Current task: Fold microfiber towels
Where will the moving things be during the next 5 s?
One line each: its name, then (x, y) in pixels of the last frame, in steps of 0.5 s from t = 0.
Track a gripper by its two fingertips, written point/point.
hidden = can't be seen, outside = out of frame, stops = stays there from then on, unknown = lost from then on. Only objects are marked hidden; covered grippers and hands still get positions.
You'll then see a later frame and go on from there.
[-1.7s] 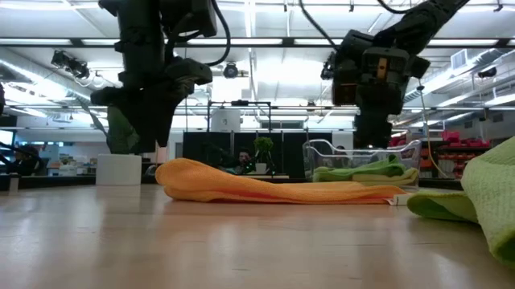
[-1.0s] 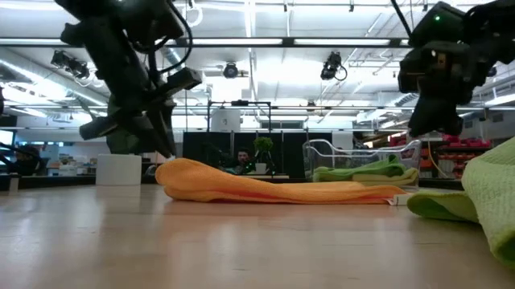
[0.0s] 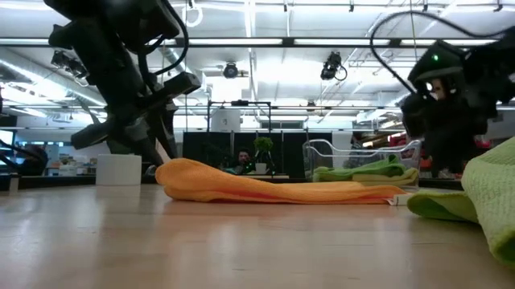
orange microfiber towel: (275, 188) (275, 188) (275, 188) (275, 188) (275, 188) (273, 188) (272, 188) (272, 187) (273, 185) (266, 180) (249, 176)
robot's left gripper: (163, 168)/(175, 162) (162, 169)/(175, 162) (161, 169)/(176, 162) (161, 169)/(176, 162) (167, 167)/(181, 159) (170, 165)/(184, 157) (170, 165)/(184, 157) (171, 165)/(183, 158) (173, 165)/(184, 158) (178, 167)/(186, 162) (188, 164)/(193, 161)
robot's right gripper: (425, 154)/(432, 168) (403, 175)/(417, 191) (381, 177)/(396, 193) (371, 187)/(386, 203) (370, 188)/(388, 204) (362, 190)/(379, 204) (352, 191)/(366, 202) (355, 196)/(356, 196) (345, 175)/(345, 175) (326, 149)/(326, 149) (273, 138)/(273, 138)

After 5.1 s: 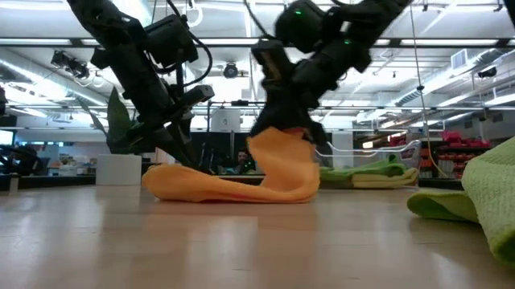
orange microfiber towel: (245, 175) (214, 176) (197, 176) (196, 177) (196, 179) (193, 185) (199, 186) (216, 187) (226, 187) (221, 181) (215, 178)
robot's left gripper: (188, 164)/(193, 162) (190, 164)/(192, 163) (190, 164)/(191, 164) (178, 170)/(179, 170) (114, 169)/(115, 169) (38, 173)/(40, 173) (53, 206)/(54, 206) (146, 195)/(147, 195) (160, 193)/(161, 192) (119, 128)/(120, 127) (123, 124)/(126, 123)
robot's right gripper: (256, 135)/(256, 135) (201, 142)/(201, 142) (187, 140)/(187, 140) (191, 142)/(191, 142) (197, 148)/(197, 148) (218, 165)/(218, 165) (231, 172)/(231, 172) (245, 179)/(245, 179) (254, 182)/(255, 182) (223, 143)/(223, 143) (205, 145)/(205, 145)

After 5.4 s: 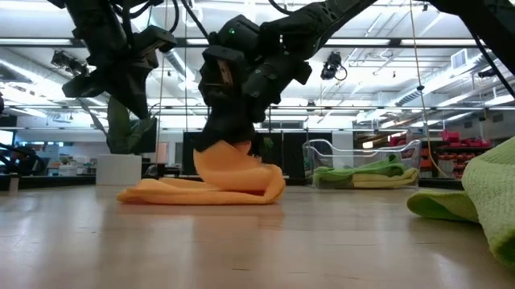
orange microfiber towel: (214, 181) (196, 176) (182, 170) (178, 170) (177, 169) (168, 166) (148, 170) (134, 179) stops
robot's left gripper: (147, 118)/(147, 118) (148, 118)/(149, 118) (149, 118)/(150, 118) (149, 119)/(152, 117) (153, 120)/(155, 119) (152, 121)/(153, 120) (151, 124)/(152, 124) (155, 127)/(156, 126) (156, 125)/(159, 124) (80, 132)/(81, 131) (52, 144)/(52, 144)
robot's right gripper: (200, 145)/(201, 148) (176, 106)/(179, 121) (173, 87)/(176, 108) (177, 97)/(181, 116) (174, 92)/(177, 111) (165, 77)/(168, 95) (155, 65)/(159, 82) (179, 115)/(184, 125) (237, 147)/(241, 151) (270, 181)/(270, 181) (275, 160)/(275, 161)

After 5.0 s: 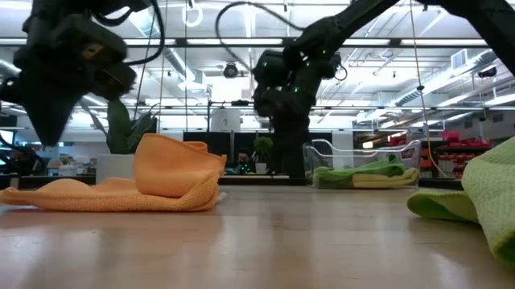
orange microfiber towel: (133, 181) (131, 181) (211, 181) (233, 181) (251, 181) stops
clear plastic bin: (362, 165) (362, 165) (362, 165) (362, 165) (361, 165) (356, 165) (352, 165) (349, 165) (335, 164) stops
folded green towel: (360, 171) (360, 171) (360, 171) (360, 171) (359, 171) (353, 171) (349, 171) (346, 171) (334, 171) stops
folded yellow towel: (385, 179) (385, 179) (385, 179) (385, 179) (384, 179) (378, 179) (374, 180) (371, 180) (359, 180) stops
robot's left gripper: (52, 144)/(52, 144) (74, 200)/(76, 199) (194, 202)/(195, 201) (260, 173)/(261, 172) (221, 108)/(223, 107) (203, 102)/(205, 101) (199, 99)/(202, 97) (188, 96)/(190, 94) (186, 94)/(189, 92) stops
robot's right gripper: (275, 160)/(275, 161) (279, 120)/(279, 121) (288, 117)/(288, 117) (299, 122)/(299, 122) (304, 142)/(304, 142) (292, 157)/(292, 157) (290, 143)/(290, 143) (285, 167)/(285, 167) (283, 170)/(283, 170) (282, 164)/(282, 164) (283, 164)/(283, 164)

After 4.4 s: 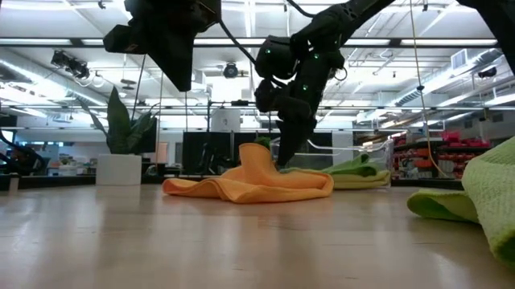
robot's left gripper: (187, 92)/(188, 91) (185, 92)/(186, 91) (160, 98)/(161, 98) (143, 100)/(144, 100) (222, 122)/(223, 122) (270, 145)/(270, 145) (253, 164)/(254, 164) (198, 152)/(199, 151) (239, 137)/(240, 137) (242, 166)/(242, 166) (254, 173)/(254, 173)
robot's right gripper: (281, 163)/(281, 163) (282, 163)/(282, 163) (295, 164)/(295, 164) (309, 110)/(309, 110) (347, 43)/(347, 43) (381, 33)/(381, 33) (395, 51)/(395, 51) (411, 46)/(411, 46) (390, 51)/(390, 51) (379, 56)/(379, 56) (375, 56)/(375, 56)

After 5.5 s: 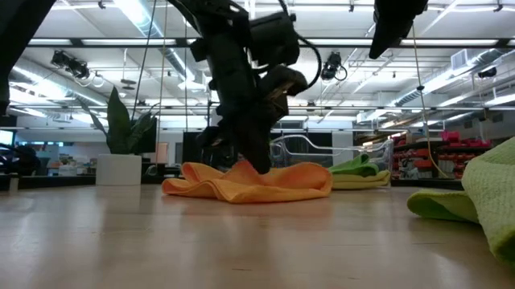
orange microfiber towel: (249, 182) (249, 182) (249, 182) (249, 182) (251, 182) (263, 179) (267, 178) stops
robot's left gripper: (264, 173)/(265, 172) (286, 152)/(286, 152) (240, 159)/(241, 159) (251, 184)/(251, 184) (265, 185)/(265, 185) (288, 172)/(289, 171) (253, 152)/(253, 151) (270, 124)/(271, 123) (268, 145)/(269, 145) (271, 165)/(273, 164) (228, 173)/(229, 173)

